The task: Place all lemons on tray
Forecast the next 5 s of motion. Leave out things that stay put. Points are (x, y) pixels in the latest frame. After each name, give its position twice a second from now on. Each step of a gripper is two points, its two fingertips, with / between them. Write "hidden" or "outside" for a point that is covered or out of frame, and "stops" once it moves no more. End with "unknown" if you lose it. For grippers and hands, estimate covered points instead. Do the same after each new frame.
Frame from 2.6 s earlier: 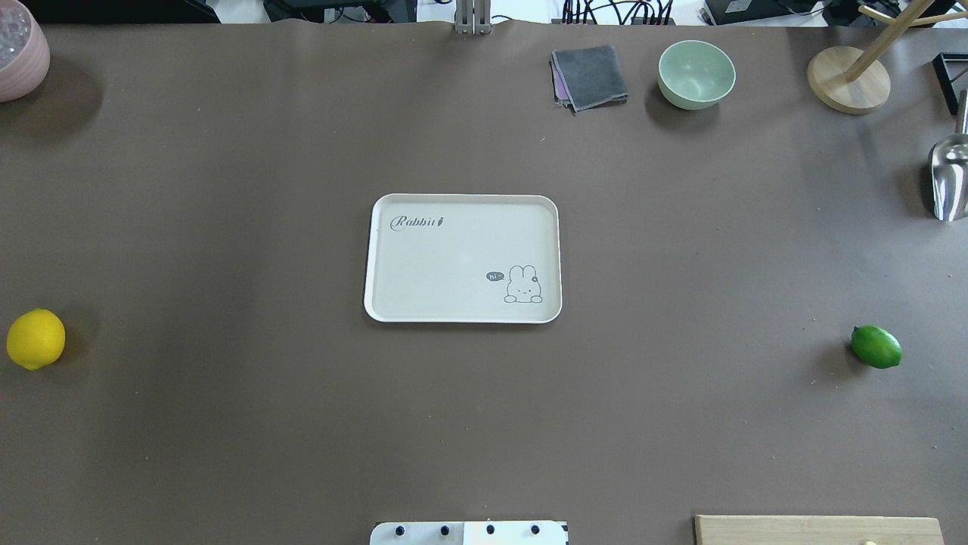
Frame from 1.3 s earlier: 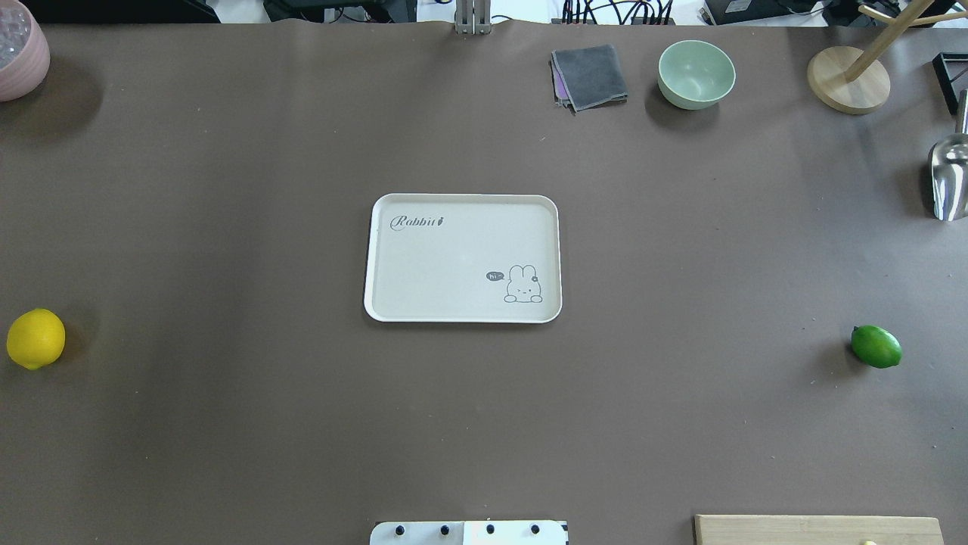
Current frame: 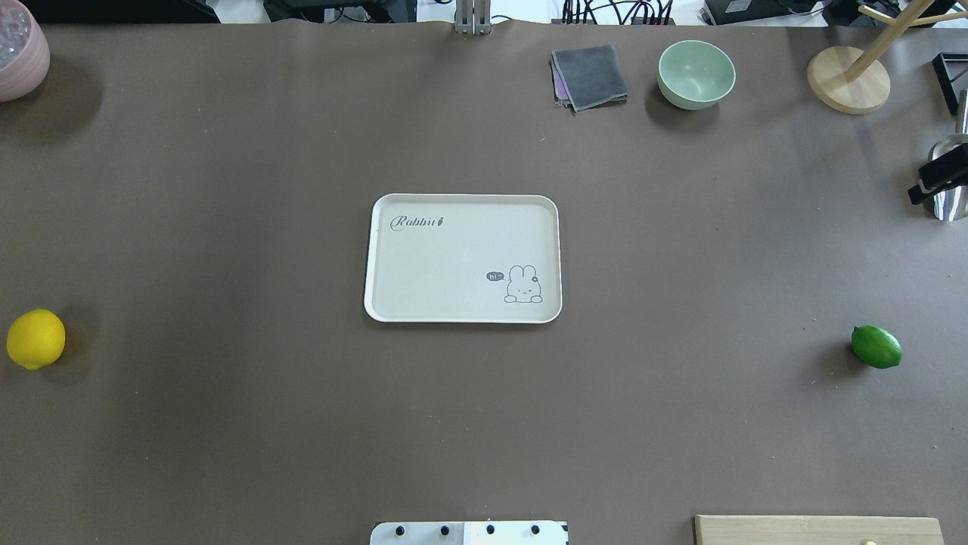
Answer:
yellow lemon: (35, 339) (35, 339) (35, 339) (35, 339) (35, 339) (35, 339) (37, 339) (51, 335) (194, 285) (308, 250) (370, 242)
robot's left gripper: outside outside outside/(1, 255) outside/(30, 295) outside/(34, 326) outside/(46, 331) (17, 341)/(71, 333) (45, 337)/(83, 330) (164, 279)/(201, 263) (314, 260)/(349, 242) (375, 243)/(413, 220)
robot's right gripper: (914, 199)/outside (853, 210)/(915, 212) (810, 226)/(871, 229) (805, 230)/(866, 232) (804, 233)/(865, 235) stops

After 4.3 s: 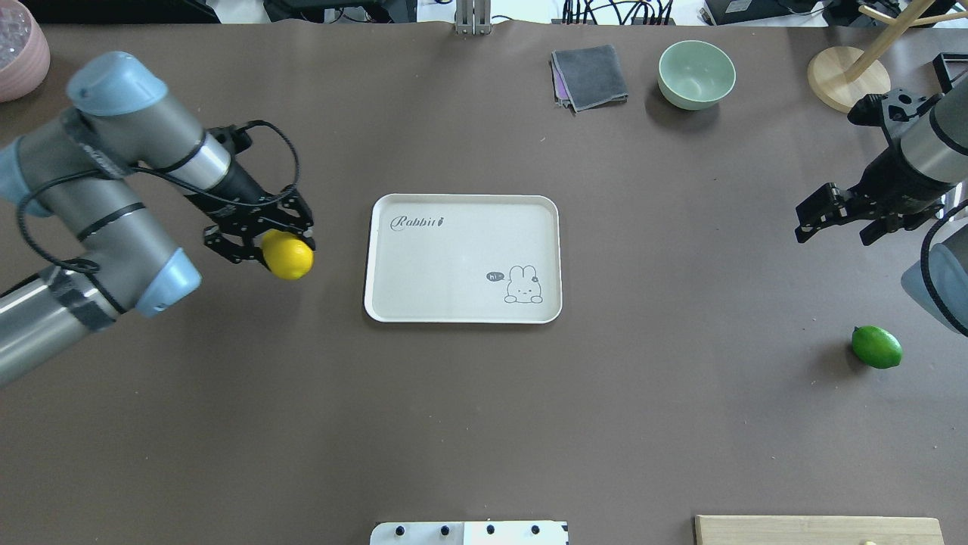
yellow lemon: (286, 253) (348, 245) (401, 238) stops
green lime: (876, 347) (876, 347) (876, 347) (876, 347) (876, 347) (876, 347) (876, 347) (876, 347) (876, 347) (808, 318) (731, 285)
robot's left gripper: (266, 264)/(302, 246) (366, 247)/(401, 227) (369, 231)/(417, 202) (261, 172)/(309, 144) (138, 163)/(191, 156) (118, 171)/(171, 168) stops
robot's right gripper: (799, 237)/(860, 239) (798, 238)/(859, 239) (797, 238)/(857, 240) (816, 251)/(878, 250) (873, 297)/(931, 281) (884, 341)/(936, 320) (863, 359)/(905, 327) (865, 354)/(904, 320) (862, 361)/(897, 332) (826, 345)/(850, 328) (713, 292)/(742, 278)

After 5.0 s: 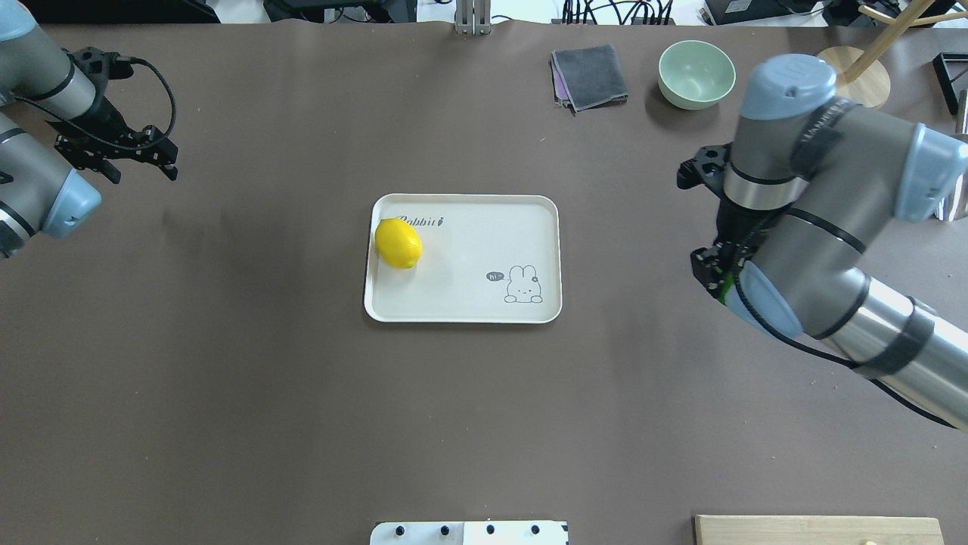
green lime: (734, 286) (591, 230) (525, 223) (496, 242) stops
robot's left gripper: (119, 177)/(172, 175) (119, 178)/(172, 175) (120, 177)/(173, 174) (121, 176)/(174, 173) (115, 167)/(168, 165) (14, 130)/(69, 132) outside outside outside outside outside
robot's right gripper: (715, 293)/(745, 279) (572, 237)/(604, 232) (511, 223)/(542, 226) (479, 235)/(525, 241) (554, 178)/(610, 184) (801, 166)/(859, 163) outside outside stops

